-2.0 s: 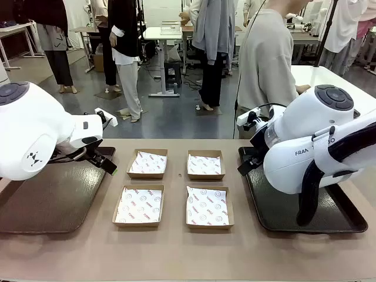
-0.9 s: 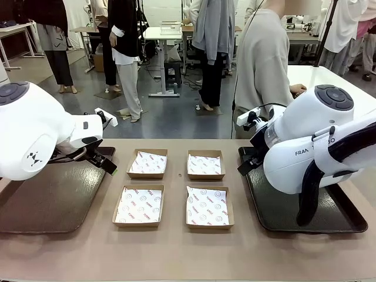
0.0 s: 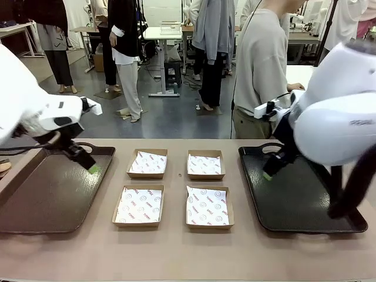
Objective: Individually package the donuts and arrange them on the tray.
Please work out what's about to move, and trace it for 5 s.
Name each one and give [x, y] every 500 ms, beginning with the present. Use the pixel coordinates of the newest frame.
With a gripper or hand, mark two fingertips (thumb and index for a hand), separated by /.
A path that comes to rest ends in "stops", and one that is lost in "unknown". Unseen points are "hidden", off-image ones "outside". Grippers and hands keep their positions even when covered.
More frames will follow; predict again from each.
small black serving tray: hidden [310, 93] [300, 97] [291, 101] [260, 100] [219, 96] [194, 104] [178, 113] [174, 119] [171, 121] [170, 124]
yellow sprinkled donut: hidden [321, 97] [306, 100] [288, 103] [252, 100] [208, 95] [180, 102] [162, 111] [158, 119] [156, 122] [155, 125]
red glazed donut: hidden [320, 91] [313, 94] [303, 98] [271, 98] [231, 96] [205, 105] [189, 115] [188, 121] [187, 123] [186, 125]
purple sprinkled donut: hidden [303, 96] [283, 95] [269, 95] [239, 92] [203, 88] [184, 93] [170, 101] [163, 106] [157, 110] [156, 112]
chocolate sprinkled donut: hidden [299, 89] [292, 89] [286, 92] [258, 90] [227, 89] [210, 97] [198, 106] [192, 110] [188, 111] [187, 114]
hand on the left: outside outside outside [267, 102]/[264, 108] [231, 97]/[227, 102] [189, 90]/[183, 95] [164, 95]/[159, 98] [147, 102]/[142, 105] [138, 110]/[132, 113] [133, 114]/[127, 119] [132, 116]/[126, 121]
hand on the right: [297, 90]/[305, 89] [297, 86]/[305, 86] [299, 87]/[306, 87] [305, 92]/[310, 92] [279, 93]/[284, 94] [245, 95]/[251, 97] [226, 104]/[232, 108] [213, 115]/[220, 119] [211, 119]/[219, 123] [208, 121]/[216, 123] [208, 122]/[216, 125]
robot's left gripper: [94, 171]/[75, 158] [66, 176]/[47, 163] [75, 173]/[58, 165] [53, 130]/[55, 150] [6, 117]/[19, 151] [5, 131]/[11, 162] [5, 134]/[10, 165] stops
robot's right gripper: [288, 162]/[267, 177] [316, 167]/[293, 184] [309, 169]/[286, 179] [330, 161]/[325, 144] [375, 172]/outside [375, 194]/outside [374, 195]/outside stops

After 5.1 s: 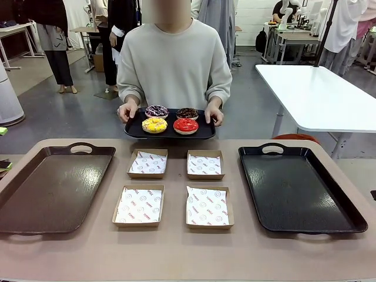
paper-lined cardboard box: [139, 206] [139, 206] [139, 206] [139, 206] [139, 206] [139, 206] [139, 206] [139, 206] [139, 206] [140, 206] [137, 192]
small black serving tray: [170, 124] [176, 121] [181, 118] [186, 116] [188, 115] [189, 115] [188, 114] [187, 114] [187, 113] [186, 112] [186, 110]
yellow sprinkled donut: [154, 125] [160, 122] [165, 119] [170, 116] [172, 116] [173, 115] [172, 115] [171, 115] [171, 114] [170, 112] [170, 110]
red glazed donut: [186, 126] [191, 123] [196, 120] [201, 118] [202, 116] [204, 116] [203, 116] [202, 116] [201, 115] [201, 113] [200, 112]
purple sprinkled donut: [156, 112] [161, 109] [166, 107] [171, 104] [172, 103] [174, 103] [173, 103] [172, 102] [171, 102] [171, 100] [171, 98]
chocolate sprinkled donut: [187, 114] [192, 111] [196, 109] [201, 106] [202, 105] [204, 105] [203, 105] [202, 105] [201, 104] [201, 103] [201, 100]
hand on the left: [132, 117]/[126, 122] [137, 114]/[132, 119] [142, 111]/[137, 116] [147, 109]/[142, 113] [149, 108]/[144, 112] [150, 108]/[145, 112] [149, 108]/[144, 112] [148, 108]/[143, 112] [148, 107]/[143, 111] [147, 106]/[143, 110] [147, 103]/[142, 107]
hand on the right: [208, 123]/[216, 125] [212, 120]/[220, 122] [217, 117]/[225, 120] [221, 114]/[230, 117] [223, 113]/[231, 115] [225, 112]/[232, 114] [225, 112]/[231, 114] [224, 112]/[231, 113] [224, 112]/[230, 113] [225, 110]/[230, 113] [226, 109]/[230, 112]
robot's left gripper: [5, 134]/[11, 165] [13, 134]/[15, 164] [73, 121]/[55, 142] [118, 160]/[88, 167] [125, 184]/[95, 186] [131, 195]/[102, 197] [129, 204]/[109, 204] [127, 207]/[114, 207] [124, 206]/[120, 206] [122, 205]/[122, 205] [117, 188]/[117, 188]

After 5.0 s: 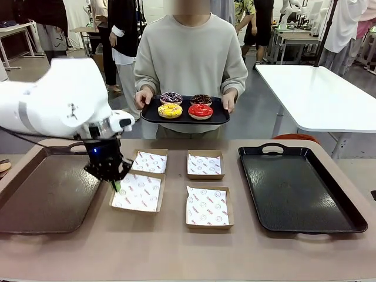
paper-lined cardboard box: [137, 192] [135, 143] [142, 134] [148, 126] [148, 126] [148, 126] [148, 128] [148, 128] [138, 126] [95, 125] [71, 139]
yellow sprinkled donut: [170, 110] [170, 114] [170, 114] [170, 107] [165, 98] [152, 124] [150, 128] [150, 127] [141, 126] [101, 128] [77, 142]
purple sprinkled donut: [171, 98] [171, 102] [171, 101] [171, 101] [172, 101] [173, 101] [173, 103] [169, 106] [165, 106] [164, 105] [168, 104]
chocolate sprinkled donut: [201, 100] [201, 102] [201, 102] [200, 101] [201, 100] [203, 100] [203, 103] [199, 106] [195, 106] [194, 106] [199, 105]
hand on the left: [147, 103]/[142, 107] [156, 95]/[147, 103] [162, 106]/[166, 111] [165, 109]/[181, 110] [157, 102]/[173, 100] [141, 126]/[158, 129] [143, 119]/[159, 117] [141, 110]/[136, 113] [139, 109]/[134, 112] [140, 109]/[135, 113] [144, 108]/[140, 111]
robot's left gripper: [117, 188]/[117, 188] [113, 143]/[113, 143] [125, 127]/[125, 127] [129, 125]/[129, 125] [129, 125]/[129, 125] [129, 125]/[129, 125] [129, 125]/[129, 125] [129, 125]/[129, 125] [123, 120]/[122, 120] [75, 121]/[74, 121] [49, 138]/[49, 138]
robot's right gripper: [374, 196]/outside [374, 196]/outside [374, 196]/outside [374, 196]/outside [374, 196]/outside [374, 196]/outside [374, 196]/outside [374, 196]/outside [359, 185]/[357, 156] [308, 163]/[284, 141] [261, 183]/[230, 172]

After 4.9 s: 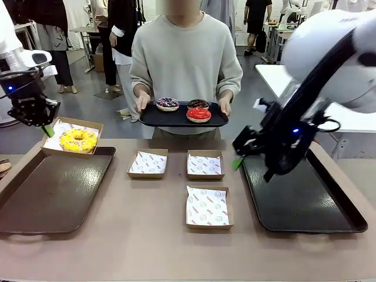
paper-lined cardboard box: [72, 137] [68, 143] [68, 143] [61, 152] [42, 171] [40, 189] [46, 193] [45, 196] [44, 199] [43, 202] [42, 205]
yellow sprinkled donut: [78, 141] [74, 146] [74, 146] [67, 156] [48, 175] [48, 193] [53, 196] [52, 199] [51, 202] [49, 205] [48, 209]
robot's left gripper: [52, 135]/[52, 135] [47, 141]/[47, 141] [47, 141]/[47, 141] [44, 147]/[44, 147] [16, 170]/[16, 170] [21, 189]/[21, 189] [27, 190]/[26, 190] [27, 195]/[26, 195] [23, 198]/[22, 198] [20, 201]/[20, 201] [27, 202]/[14, 203]
robot's right gripper: [267, 179]/[236, 167] [255, 190]/[223, 182] [255, 189]/[223, 181] [258, 193]/[224, 189] [247, 206]/[215, 205] [242, 213]/[211, 211] [242, 217]/[212, 215] [245, 213]/[215, 211] [245, 213]/[216, 211] [236, 215]/[224, 214] [231, 216]/[228, 215]

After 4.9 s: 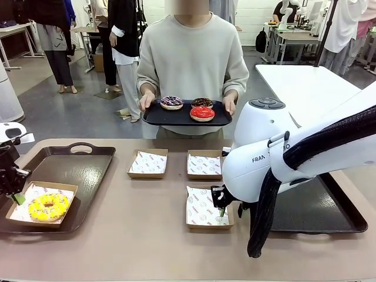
paper-lined cardboard box: [209, 207] [209, 208] [209, 209] [207, 210] [210, 190] [218, 147] [213, 137] [209, 127] stops
red glazed donut: [202, 114] [203, 113] [203, 113] [203, 113] [203, 109] [201, 108] [201, 109] [200, 109] [199, 99] [203, 113] [206, 122]
hand on the left: [147, 107]/[143, 110] [147, 106]/[143, 110] [147, 106]/[143, 110] [147, 105]/[143, 109] [146, 99]/[142, 107] [159, 83]/[147, 98] [178, 100]/[180, 106] [193, 115]/[206, 113] [196, 105]/[208, 100] [193, 120]/[206, 120] [193, 132]/[205, 130]
robot's left gripper: [22, 203]/[19, 203] [27, 203]/[15, 204] [33, 199]/[7, 202] [35, 196]/[4, 200] [38, 170]/[15, 183] outside outside outside stops
robot's right gripper: [236, 215]/[223, 214] [231, 216]/[229, 216] [230, 216]/[230, 216] [229, 216]/[228, 215] [235, 194]/[234, 194] [244, 151]/[243, 151] [234, 127]/[234, 127] [230, 126]/[229, 126] stops

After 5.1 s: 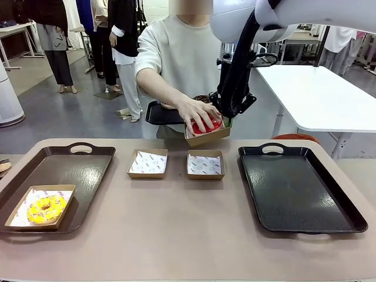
paper-lined cardboard box: [207, 129] [207, 129] [209, 129] [226, 127] [272, 135] [285, 155] [297, 176] [300, 180] stops
small black serving tray: [187, 112] [183, 111] [177, 113] [177, 113] [182, 113] [187, 110] [193, 108] [193, 107] stops
red glazed donut: [206, 124] [207, 125] [208, 125] [222, 124] [265, 133] [277, 154] [290, 175] [292, 180] stops
purple sprinkled donut: [172, 103] [168, 102] [162, 104] [161, 104] [165, 103] [171, 101] [177, 98] [177, 97] [176, 98] stops
chocolate sprinkled donut: [201, 102] [199, 103] [192, 105] [192, 105] [196, 105] [202, 102] [207, 100] [207, 99] [205, 99] stops
hand on the left: [193, 135]/[205, 132] [152, 106]/[157, 102] [138, 108]/[133, 111] [137, 109]/[132, 111] [142, 108]/[137, 111] [148, 105]/[144, 108] [155, 102]/[151, 106] [155, 101]/[151, 105] [153, 100]/[149, 105] stops
hand on the right: outside outside outside [218, 109]/[223, 111] [222, 111]/[227, 114] [227, 108]/[231, 111] [232, 106]/[236, 109] [231, 105]/[236, 108] stops
robot's left gripper: outside outside outside outside [31, 96]/[16, 116] [78, 109]/[55, 119] [106, 132]/[82, 135] [124, 149]/[101, 147] [138, 163]/[114, 159] stops
robot's right gripper: [228, 126]/[228, 126] [228, 126]/[228, 126] [228, 126]/[228, 126] [248, 120]/[248, 120] [298, 137]/[298, 137] [311, 166]/[311, 166] [322, 179]/[322, 179] stops

